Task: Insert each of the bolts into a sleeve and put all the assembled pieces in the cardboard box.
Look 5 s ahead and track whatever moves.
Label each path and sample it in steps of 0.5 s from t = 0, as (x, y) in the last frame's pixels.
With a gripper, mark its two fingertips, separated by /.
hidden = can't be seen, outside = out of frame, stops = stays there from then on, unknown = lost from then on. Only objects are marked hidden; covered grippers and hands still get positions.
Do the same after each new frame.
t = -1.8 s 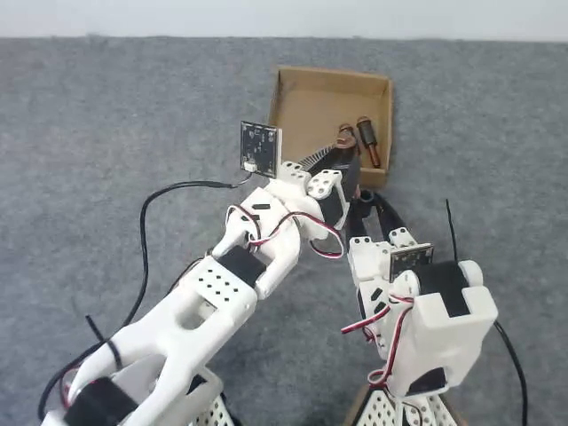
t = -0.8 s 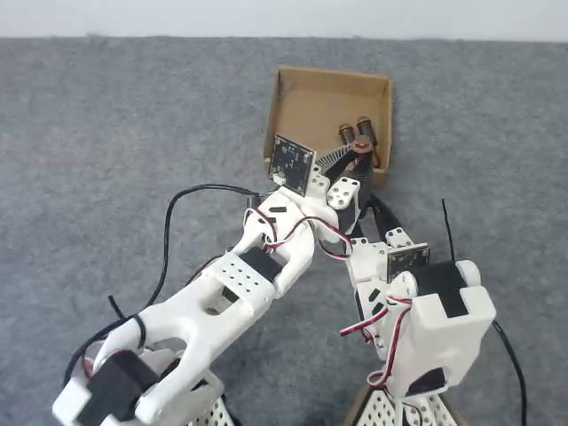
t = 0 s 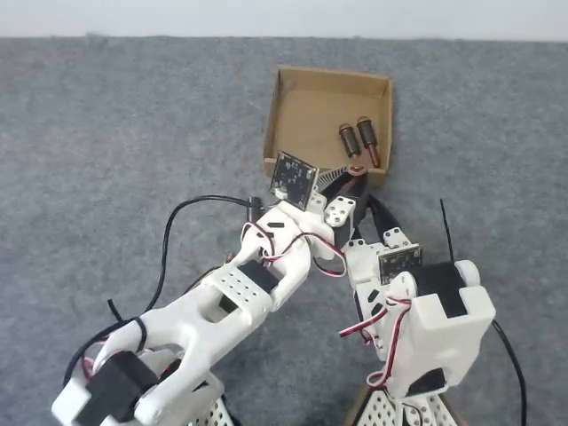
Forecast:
copper bolt: (355, 181) (353, 188) (352, 196) (359, 198) (359, 201) (359, 203) (359, 203) (359, 203) (357, 191) (352, 142) hidden
black sleeve: hidden hidden hidden (359, 207) (359, 208) (359, 209) (359, 209) (359, 209) (357, 192) (349, 137) hidden
left gripper: (349, 172)/(364, 176) (346, 180)/(360, 185) (343, 189)/(359, 194) (339, 190)/(365, 197) (332, 181)/(362, 190) (325, 171)/(360, 182) (267, 167)/(283, 167) (205, 207)/(215, 206) (177, 235)/(184, 233) (175, 242)/(182, 240) (175, 242)/(182, 240)
right gripper: (351, 200)/(370, 198) (348, 200)/(368, 199) (347, 200)/(366, 198) (351, 200)/(371, 197) (350, 200)/(371, 197) (350, 200)/(371, 198) (349, 200)/(370, 198) (349, 201)/(370, 198) (347, 185)/(369, 182) (337, 131)/(361, 126) (334, 128)/(357, 124)

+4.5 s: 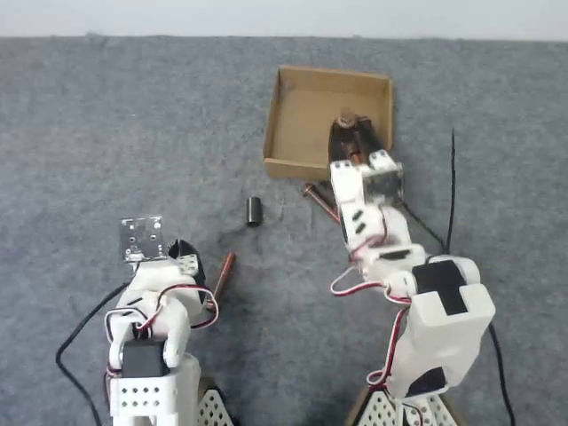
right gripper: (336, 127)/(360, 122) (334, 128)/(357, 124) (332, 130)/(354, 125) (330, 133)/(350, 128) (327, 139)/(347, 133) (322, 155)/(342, 147) (313, 189)/(334, 177) (317, 192)/(338, 178) (320, 194)/(342, 180) (322, 197)/(342, 185) (329, 198)/(347, 187)

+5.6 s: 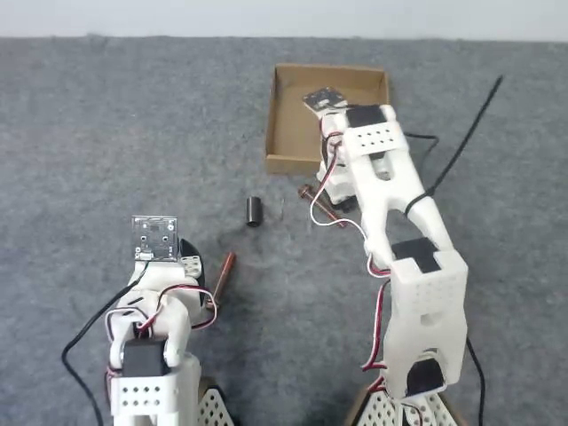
copper bolt: (322, 205) (322, 205) (322, 205) (322, 205) (322, 205) (322, 205) (322, 205) (322, 205) (317, 209) (311, 214) (297, 233)
black sleeve: (345, 200) (367, 213) (389, 226) (411, 240) stops
left gripper: (175, 241)/(182, 240) (177, 241)/(185, 239) (180, 241)/(188, 239) (183, 241)/(191, 239) (203, 213)/(214, 212) (230, 198)/(244, 195) (265, 202)/(283, 194) (301, 205)/(322, 192) (300, 204)/(318, 194) (300, 203)/(312, 198) (288, 214)/(301, 212)
right gripper: (337, 199)/(354, 191) (360, 209)/(377, 204) (383, 220)/(400, 218) (406, 231)/(423, 232) stops

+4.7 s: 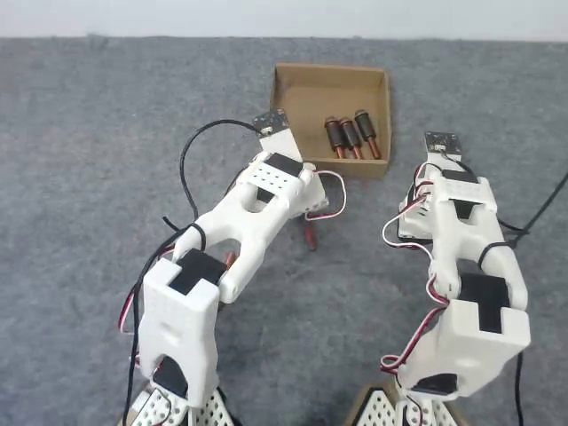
copper bolt: (306, 222) (291, 241) (264, 233) (198, 236) (186, 236) (186, 236) (186, 236) (187, 236) (188, 235) (190, 231) (199, 194)
black sleeve: (411, 237) (411, 237) (411, 237) (411, 237) hidden hidden (328, 132) (333, 147) (342, 177) (351, 197) (354, 201)
left gripper: (296, 207)/(309, 203) (283, 218)/(296, 217) (256, 211)/(269, 210) (182, 221)/(195, 216) (171, 223)/(184, 217) (171, 223)/(184, 217) (171, 223)/(184, 217) (172, 222)/(185, 216) (173, 222)/(186, 216) (175, 216)/(188, 210) (188, 181)/(202, 177)
right gripper: (406, 228)/(423, 228) (406, 228)/(423, 228) (406, 228)/(423, 228) (406, 228)/(423, 228) (412, 193)/(430, 193) (353, 170)/(371, 167) (328, 146)/(348, 142) (322, 148)/(342, 144) (332, 176)/(353, 173) (341, 195)/(361, 192) (343, 199)/(365, 196)

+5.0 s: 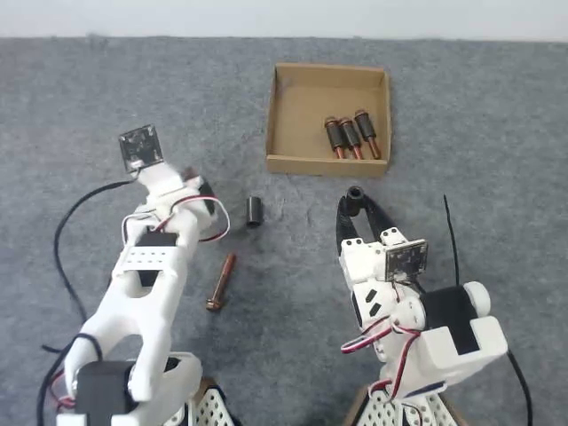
copper bolt: (194, 197) (259, 154) (317, 150) (348, 152) (351, 156) (348, 175) (344, 191) (340, 202) (346, 202) (350, 204) (351, 205)
left gripper: (184, 184)/(198, 179) (250, 143)/(265, 141) (310, 140)/(325, 142) (342, 142)/(356, 146) (345, 146)/(360, 150) (342, 166)/(356, 171) (338, 182)/(352, 187) (333, 193)/(347, 199) (333, 192)/(349, 200) (330, 196)/(351, 204) (316, 191)/(344, 201)
right gripper: (343, 199)/(365, 196) (340, 202)/(361, 200) (338, 204)/(359, 202) (337, 205)/(358, 203) (337, 205)/(358, 203) (337, 206)/(358, 204) (336, 206)/(356, 204) (333, 207)/(354, 205) (337, 205)/(358, 203) stops

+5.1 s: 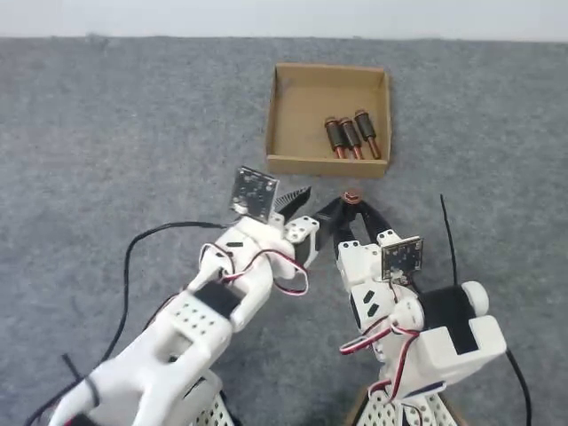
copper bolt: (351, 204) (351, 203) (351, 203) (348, 157) (333, 114) (320, 121) (321, 132) (321, 139) (323, 142) (324, 145) hidden
black sleeve: (350, 209) (350, 209) (350, 209) (347, 158) (332, 112) (319, 117) hidden hidden (321, 138) (322, 141) hidden
left gripper: (311, 187)/(341, 198) (233, 185)/(266, 185) (145, 215)/(164, 207) (147, 241)/(154, 239) stops
right gripper: (339, 204)/(360, 202) (339, 204)/(360, 202) (339, 204)/(360, 202) (335, 155)/(358, 154) (319, 110)/(343, 107) (310, 122)/(329, 117) (311, 134)/(330, 128) (311, 140)/(332, 134) (315, 141)/(341, 133) (319, 140)/(351, 132) (328, 155)/(349, 139)

